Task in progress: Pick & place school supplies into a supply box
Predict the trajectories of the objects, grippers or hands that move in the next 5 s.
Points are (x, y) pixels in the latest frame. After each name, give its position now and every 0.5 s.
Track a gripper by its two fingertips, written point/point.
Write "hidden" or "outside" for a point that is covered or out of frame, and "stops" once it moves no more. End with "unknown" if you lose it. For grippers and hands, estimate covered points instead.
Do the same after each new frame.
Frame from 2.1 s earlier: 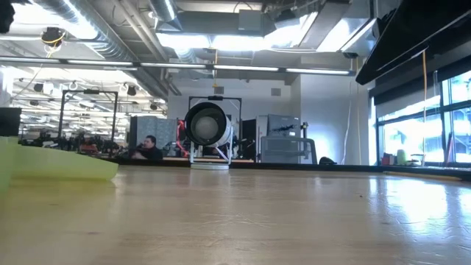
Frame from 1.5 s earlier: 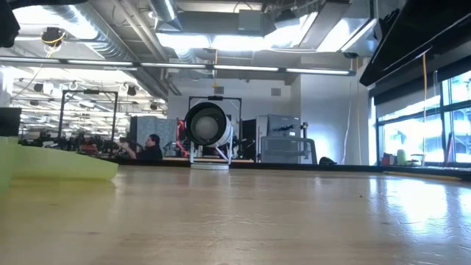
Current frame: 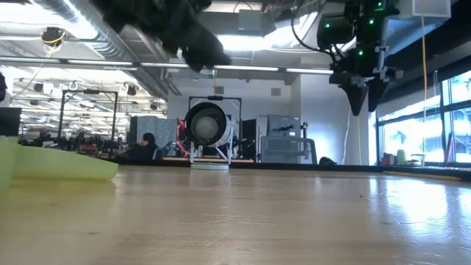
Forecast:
robot's left gripper: (229, 61)/(221, 48) (225, 67)/(216, 55) (227, 73)/(219, 66) (226, 84)/(220, 79) (222, 91)/(217, 88) (223, 90)/(217, 87) (215, 101)/(208, 98) (210, 107)/(202, 106) (209, 104)/(199, 101) stops
robot's right gripper: (356, 116)/(371, 112) (354, 126)/(370, 123) (356, 136)/(374, 132) (362, 154)/(380, 148) (363, 168)/(383, 164) (360, 167)/(379, 164) (363, 167)/(379, 165) (371, 155)/(386, 154) (388, 158)/(403, 157) (402, 166)/(418, 165) (397, 174)/(412, 175)

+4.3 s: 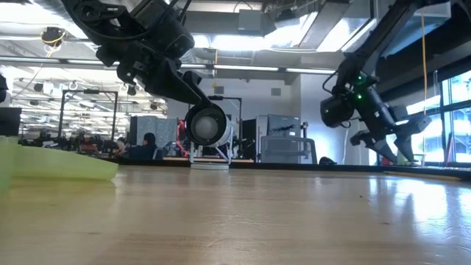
robot's right gripper: (398, 162)/(414, 161) (400, 173)/(416, 173) (401, 172)/(416, 173) (406, 165)/(422, 166) (404, 167)/(420, 168) (400, 171)/(415, 173) (398, 171)/(414, 171) (393, 171)/(410, 172) (396, 172)/(410, 175) (401, 167)/(415, 170) (421, 166)/(436, 167)

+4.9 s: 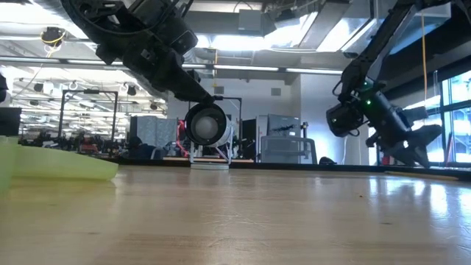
robot's left gripper: (212, 101)/(204, 94) (212, 101)/(204, 94) (209, 105)/(199, 100) (204, 110)/(195, 104) (204, 110)/(194, 104) (204, 110)/(194, 105) (206, 108)/(196, 102) (211, 102)/(203, 96) stops
robot's right gripper: (417, 166)/(431, 166) (430, 170)/(445, 169) (431, 172)/(446, 171) (434, 169)/(450, 167) (431, 171)/(445, 169) (426, 175)/(440, 173) (391, 149)/(407, 144) (370, 154)/(383, 146) (382, 153)/(371, 148) (393, 159)/(377, 163) (394, 161)/(378, 167)

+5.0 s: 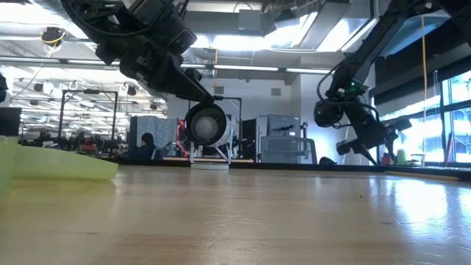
robot's left gripper: (212, 101)/(203, 97) (213, 107)/(208, 106) (212, 108)/(211, 110) stops
robot's right gripper: (394, 161)/(378, 167) (389, 162)/(374, 168) (390, 163)/(375, 168) (387, 164)/(371, 169) (388, 167)/(372, 171) (385, 167)/(370, 168) (388, 158)/(375, 158) (398, 153)/(385, 155) (401, 151)/(387, 153) (402, 150)/(388, 153) (394, 154)/(381, 155)

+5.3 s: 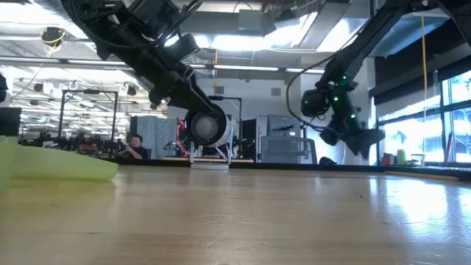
robot's right gripper: (366, 160)/(357, 156) (370, 159)/(372, 151) (371, 165)/(378, 158) (368, 165)/(378, 158) (374, 164)/(372, 159) (355, 170)/(342, 171) (353, 169)/(341, 171) (356, 170)/(363, 168) (382, 173)/(392, 167) (373, 171)/(386, 166) (373, 167)/(387, 166)

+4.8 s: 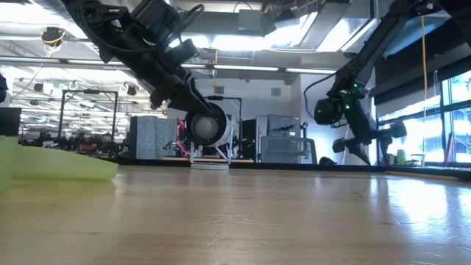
yellow pencil: (422, 176) (422, 176) (422, 176) (422, 176) (422, 176) (422, 176) (422, 176) (416, 177) (403, 176) (390, 175) (394, 175)
robot's left gripper: (210, 110)/(209, 114) (204, 117)/(202, 122) (202, 121)/(199, 124) (199, 124)/(196, 127) (197, 126)/(195, 129) (198, 125)/(197, 127) (192, 131)/(190, 132) (177, 142)/(173, 144) (174, 144)/(171, 146) (174, 144)/(171, 146) (166, 148)/(163, 150)
robot's right gripper: (372, 166)/(387, 163) (377, 168)/(391, 168) (373, 169)/(385, 171) (378, 164)/(386, 169) (404, 172)/(406, 175) (403, 174)/(404, 177) (388, 177)/(389, 180) (371, 179)/(376, 181) (355, 179)/(368, 181) (348, 181)/(366, 182) (354, 180)/(374, 183)

